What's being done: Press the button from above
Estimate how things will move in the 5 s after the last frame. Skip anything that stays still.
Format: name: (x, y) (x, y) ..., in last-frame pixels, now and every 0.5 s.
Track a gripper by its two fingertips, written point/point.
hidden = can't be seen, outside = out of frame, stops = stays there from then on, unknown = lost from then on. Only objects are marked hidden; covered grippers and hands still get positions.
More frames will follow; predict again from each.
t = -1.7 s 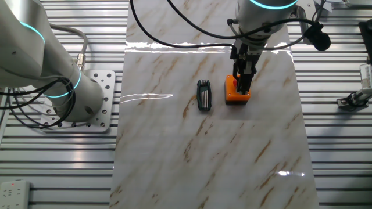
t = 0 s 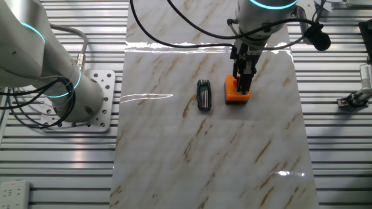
gripper: (237, 59)/(240, 90) (236, 60)/(239, 89) (237, 69)/(239, 84) (236, 76)/(236, 79) (237, 77)/(237, 77) (243, 73)/(243, 73) stops

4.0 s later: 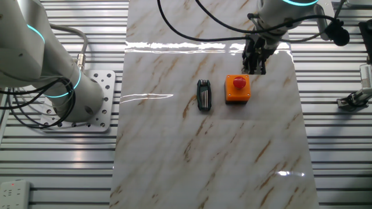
gripper: (245, 71)/(245, 71) (244, 71)/(244, 71) (244, 71)/(244, 71) (244, 74)/(244, 74) (240, 78)/(240, 78) (240, 80)/(240, 80) (240, 82)/(240, 82) (239, 82)/(239, 82) (239, 81)/(239, 81) stops

